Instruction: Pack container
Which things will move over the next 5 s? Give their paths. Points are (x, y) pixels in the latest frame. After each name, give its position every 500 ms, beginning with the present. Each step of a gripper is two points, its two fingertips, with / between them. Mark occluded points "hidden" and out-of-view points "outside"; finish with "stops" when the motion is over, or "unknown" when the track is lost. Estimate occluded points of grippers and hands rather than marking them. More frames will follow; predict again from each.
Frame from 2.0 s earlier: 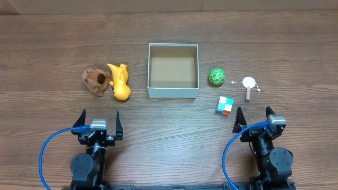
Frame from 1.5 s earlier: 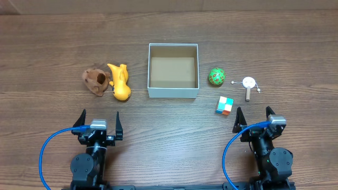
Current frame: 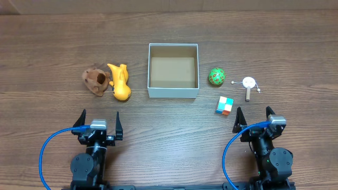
robot's right gripper: (239, 110)/(266, 109) (239, 110)/(266, 109) (245, 101)/(272, 103) (236, 53)/(265, 57) (225, 82)/(251, 87) (216, 93)/(240, 97) (217, 101)/(240, 104) (218, 101)/(237, 104) (218, 104)/(233, 107) (219, 94)/(233, 97) (220, 101)/(237, 104)

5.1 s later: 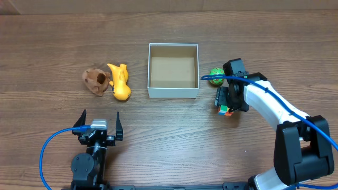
multicolored puzzle cube: (226, 107) (227, 107) (228, 110) (218, 77) hidden hidden (189, 82) (189, 81) (192, 81) (194, 80) (194, 80)
robot's right gripper: (220, 103)/(237, 105) (221, 104)/(233, 106) (222, 106)/(234, 108) (206, 67)/(219, 67) (176, 66)/(189, 64) (179, 68)/(191, 65) (183, 81)/(195, 77) (180, 79)/(192, 76) (180, 79)/(193, 77) (182, 79)/(200, 76) (201, 49)/(222, 49)

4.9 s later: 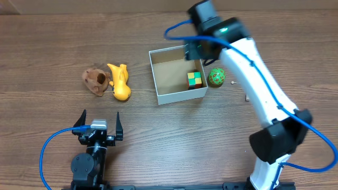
green patterned ball: (217, 76) (217, 76) (217, 76) (216, 76) (217, 76) (220, 76) (221, 75) (215, 76) (217, 77) (219, 75) (224, 69)
robot's right gripper: (192, 53)/(213, 51) (236, 50)/(257, 55) (217, 71)/(238, 74) (208, 74)/(229, 75) (211, 76)/(222, 76) (216, 77)/(225, 78) (219, 55)/(241, 55) (215, 70)/(235, 71) (209, 74)/(228, 76) (214, 78)/(222, 79) (220, 58)/(229, 58)

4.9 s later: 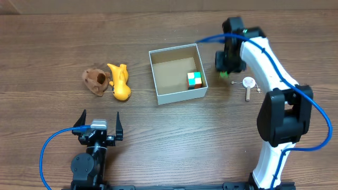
green patterned ball: (224, 69) hidden hidden hidden (189, 67) stops
robot's right gripper: (220, 68)/(229, 68) (189, 56)/(199, 54) (182, 67)/(191, 63) (184, 64)/(195, 60) (181, 68)/(199, 61) (217, 58)/(239, 57) (251, 71)/(270, 78) (246, 79)/(265, 86) (245, 77)/(264, 84) (240, 85)/(257, 91) (240, 93)/(255, 97)

